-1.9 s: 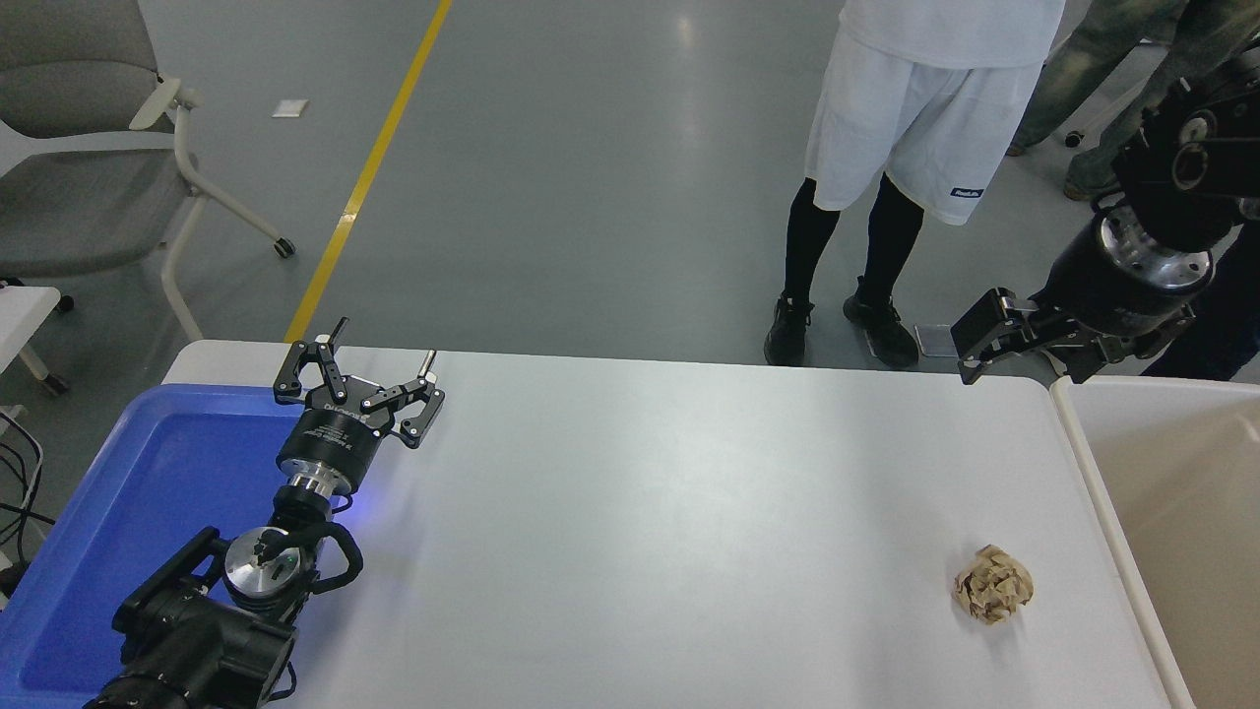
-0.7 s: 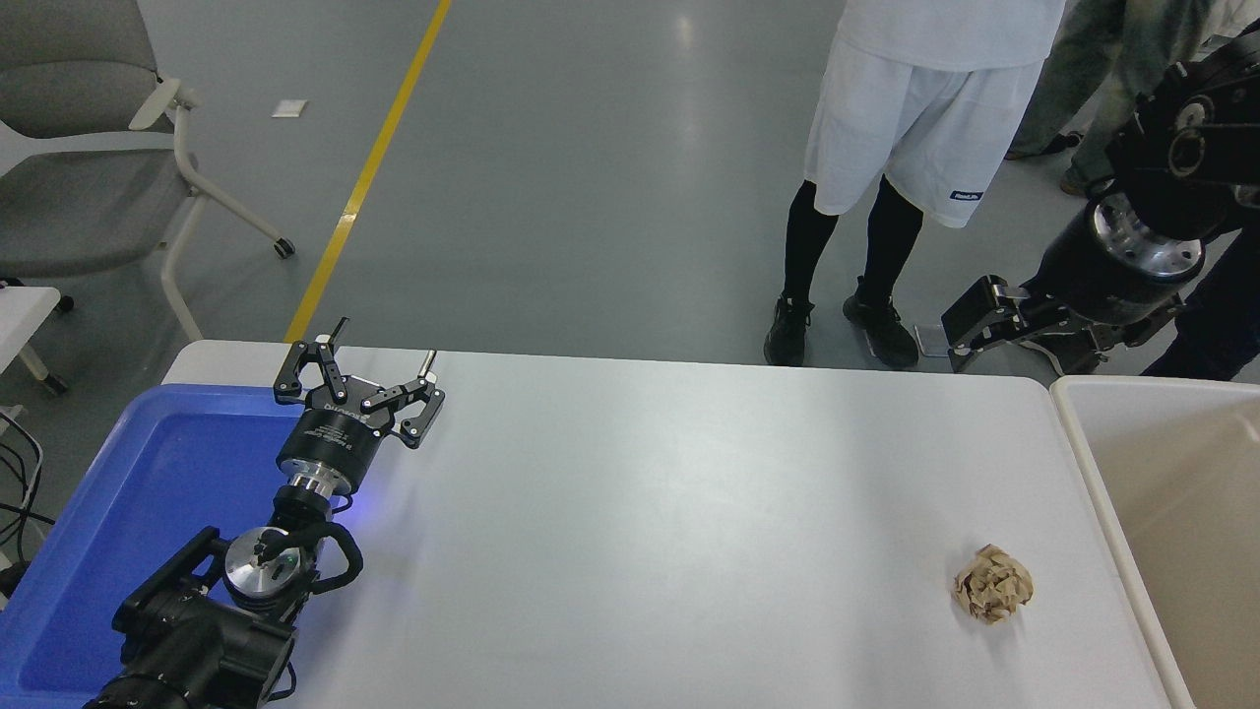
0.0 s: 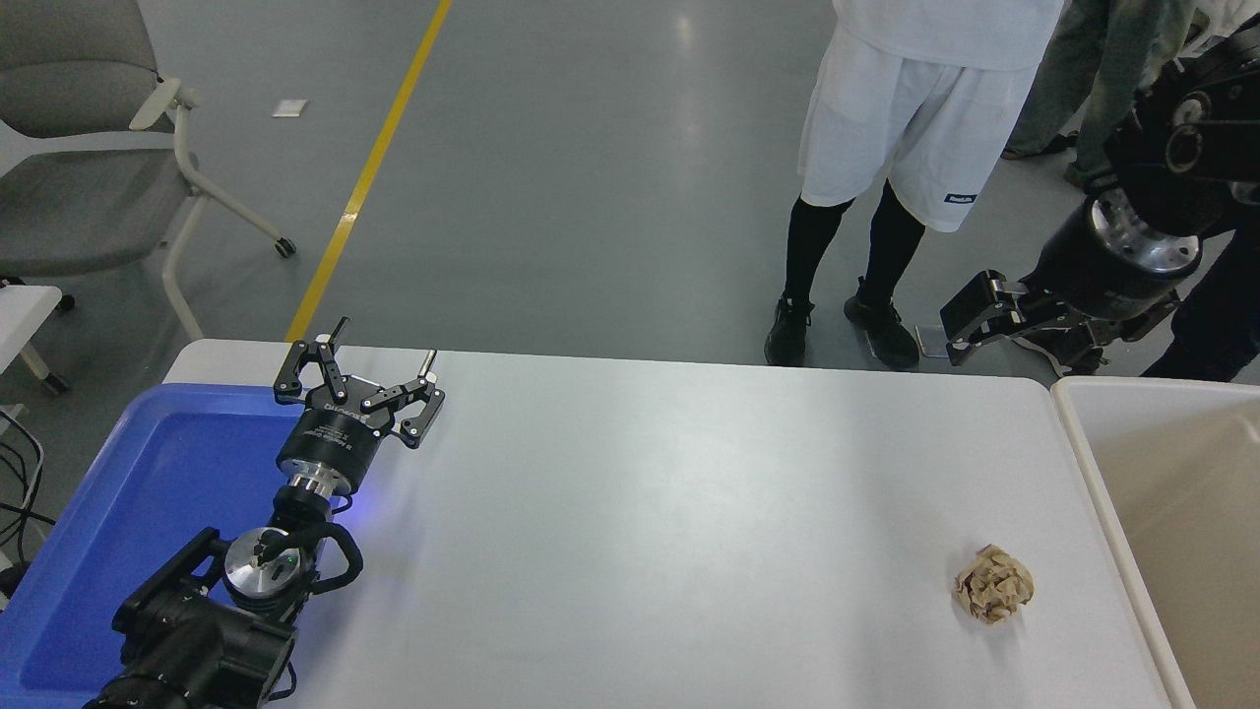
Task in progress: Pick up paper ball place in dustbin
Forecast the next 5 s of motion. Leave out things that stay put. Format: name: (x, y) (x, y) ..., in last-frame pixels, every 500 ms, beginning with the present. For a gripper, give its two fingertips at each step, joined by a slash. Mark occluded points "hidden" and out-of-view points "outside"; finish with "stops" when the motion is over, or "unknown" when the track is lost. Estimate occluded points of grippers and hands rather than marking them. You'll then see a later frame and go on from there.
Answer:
crumpled brown paper ball: (994, 585) (994, 585) (994, 585) (994, 585) (994, 585) (994, 585) (994, 585) (989, 587) (973, 581) (963, 559) (983, 482)
robot's right gripper: (960, 353)/(1060, 353) (985, 331)/(1080, 352) (979, 338)/(1069, 372) (976, 437)/(1066, 455) (950, 505)/(1034, 511) (959, 545)/(1042, 550) (969, 561)/(1051, 569) (952, 575)/(1023, 583) (969, 578)/(981, 579) (969, 554)/(969, 554) (986, 483)/(986, 483)

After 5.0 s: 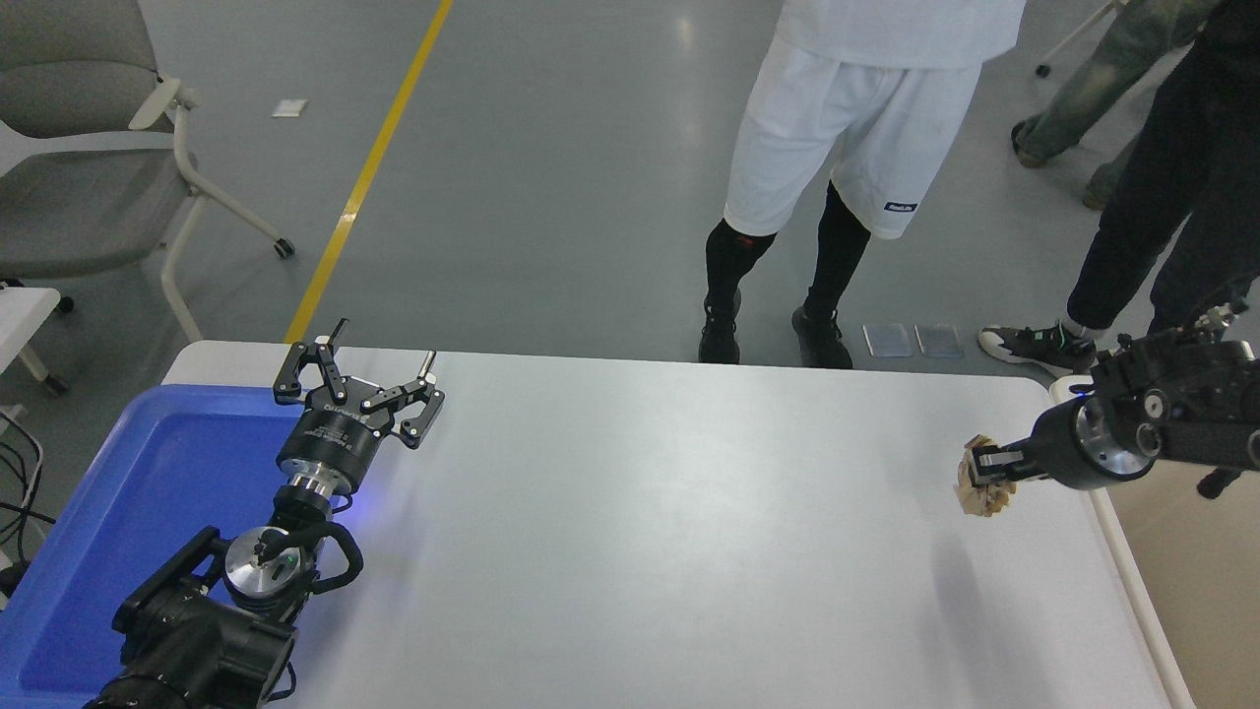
crumpled brown paper ball: (984, 477) (998, 393) (1067, 311) (1187, 309) hidden hidden (1256, 496) (1242, 532) hidden hidden hidden
robot's right gripper: (987, 479)/(987, 479) (1005, 376)/(1005, 376) (1057, 296)/(1057, 296) (1165, 301)/(1165, 301) outside outside outside (1237, 506)/outside (1223, 498)/outside outside outside

